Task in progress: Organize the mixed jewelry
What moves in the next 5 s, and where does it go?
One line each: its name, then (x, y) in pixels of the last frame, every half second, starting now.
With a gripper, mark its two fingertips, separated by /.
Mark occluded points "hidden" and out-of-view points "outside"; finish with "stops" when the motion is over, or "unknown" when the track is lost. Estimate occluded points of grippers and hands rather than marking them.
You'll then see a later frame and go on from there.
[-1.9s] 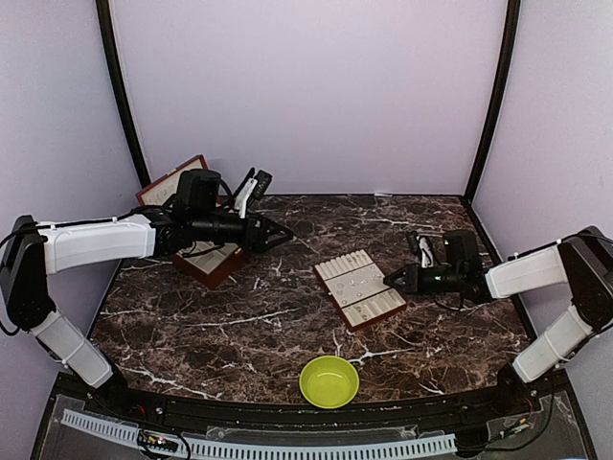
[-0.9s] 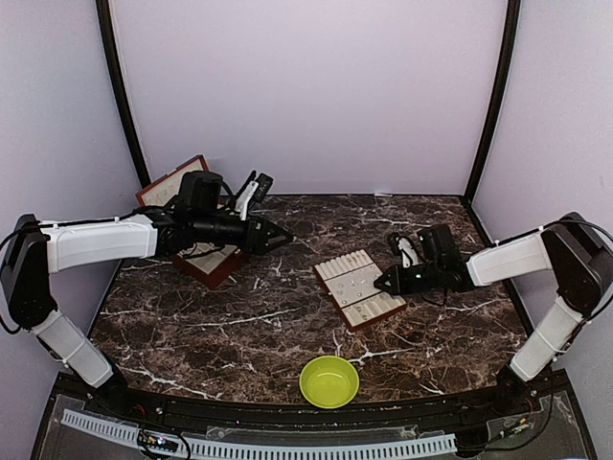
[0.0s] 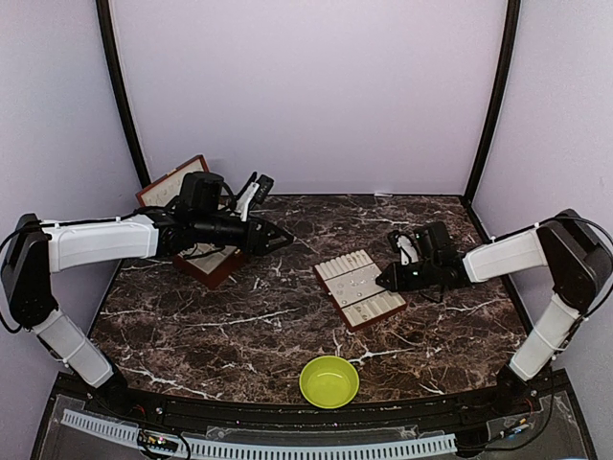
robot's left gripper: (281, 234)/(292, 240) (281, 234)/(292, 240) (281, 234)/(292, 240) (281, 234)/(292, 240) (280, 233)/(292, 239) (268, 220)/(282, 226) (259, 218)/(274, 223) stops
robot's right gripper: (377, 281)/(381, 281) (377, 281)/(381, 281) (375, 281)/(380, 280) (374, 279)/(383, 277) (377, 274)/(387, 273) (397, 261)/(410, 261) (419, 274)/(432, 277) (416, 277)/(426, 280) (415, 277)/(423, 280) (424, 263)/(433, 266) (430, 275)/(436, 277)

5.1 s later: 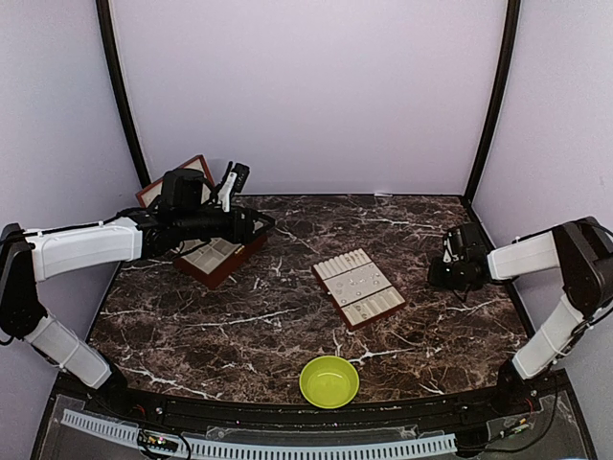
tiny stud earring: hidden hidden hidden hidden (412, 253) (382, 250) (358, 247) (353, 244) (349, 242) (351, 247) (352, 247)
robot's left gripper: (258, 217)/(273, 222) (258, 217)/(273, 222) (257, 217)/(273, 222) (256, 217)/(271, 222) (257, 210)/(271, 215) (291, 215)/(305, 225) (316, 231)/(326, 242) (337, 237)/(343, 249) (349, 245)/(351, 254) (352, 249)/(353, 254) (352, 249)/(352, 253)
robot's right gripper: (430, 275)/(435, 277) (432, 276)/(432, 276) (432, 270)/(433, 270) (430, 260)/(431, 260) (416, 253)/(416, 253) (386, 251)/(386, 251) (360, 249)/(360, 249) (354, 244)/(354, 244) (352, 247)/(352, 247) stops

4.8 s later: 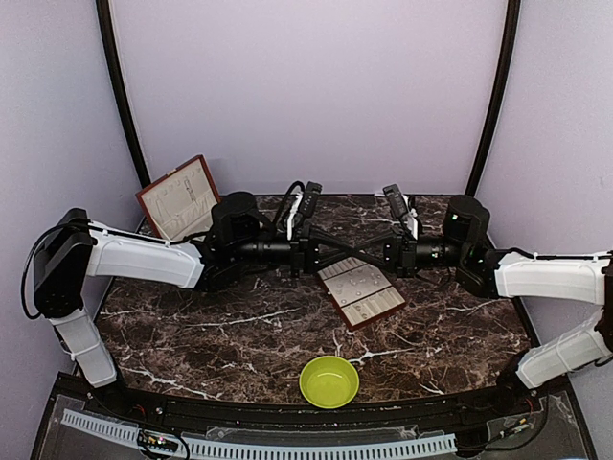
robot's left gripper: (352, 250)/(352, 253) (351, 246)/(352, 249) (343, 244)/(345, 247) (341, 245)/(343, 247) (343, 249)/(344, 251) (343, 250)/(345, 252) (343, 251)/(345, 253) (343, 251)/(345, 253) (343, 248)/(345, 254) (336, 244)/(341, 253) (334, 245)/(338, 253)
robot's right gripper: (351, 252)/(351, 252) (352, 249)/(353, 248) (370, 242)/(371, 240) (362, 252)/(363, 250) (354, 255)/(354, 254) (351, 256)/(351, 255) (349, 256)/(349, 255) (346, 257)/(346, 257) (346, 253)/(346, 253) (350, 250)/(350, 250) (352, 251)/(352, 251)

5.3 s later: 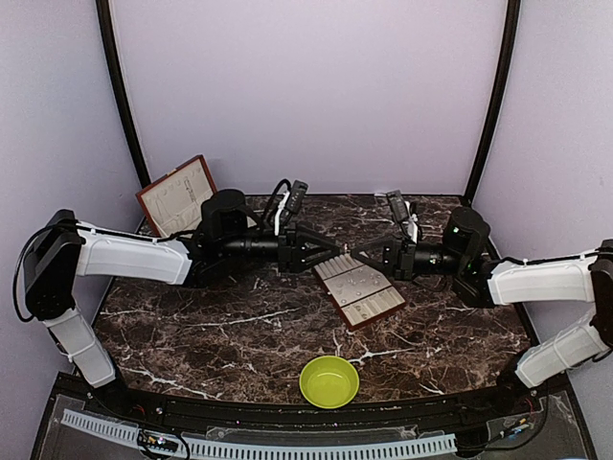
tiny stud earring: (347, 248) (347, 251) (347, 252) (347, 253) (347, 253) (346, 251) (346, 249) (345, 258) (345, 275) hidden hidden
robot's left gripper: (335, 245)/(338, 252) (338, 245)/(340, 252) (344, 248)/(345, 252) (344, 250)/(345, 253) (344, 250)/(345, 252) (343, 252)/(344, 254) (338, 250)/(341, 252) (343, 265)/(346, 267) (339, 273)/(343, 275) (335, 280)/(339, 282) (329, 279)/(333, 282)
robot's right gripper: (352, 254)/(351, 253) (350, 257)/(350, 256) (349, 256)/(349, 256) (348, 257)/(348, 257) (348, 256)/(348, 256) (354, 251)/(355, 248) (376, 243)/(379, 240) (386, 247)/(394, 248) (393, 263)/(403, 265) stops

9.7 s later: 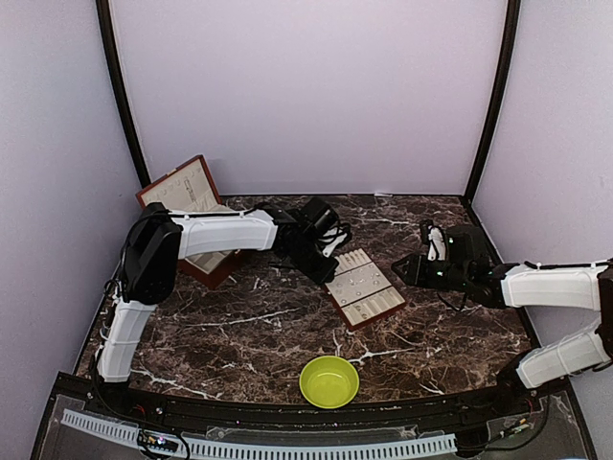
cream jewelry tray with brown rim: (358, 287) (359, 288) (359, 288) (359, 288) (359, 288) (361, 288) (363, 289) (367, 289) (371, 290) (374, 291) (375, 292)
robot's left gripper: (328, 278)/(332, 281) (329, 279)/(333, 282) (329, 278)/(332, 281) (329, 279)/(333, 282) (331, 278)/(335, 282) (332, 279)/(335, 282) (335, 280)/(339, 283) (341, 281)/(343, 285) (343, 282)/(344, 285) (346, 284)/(347, 286) (350, 286)/(351, 288)

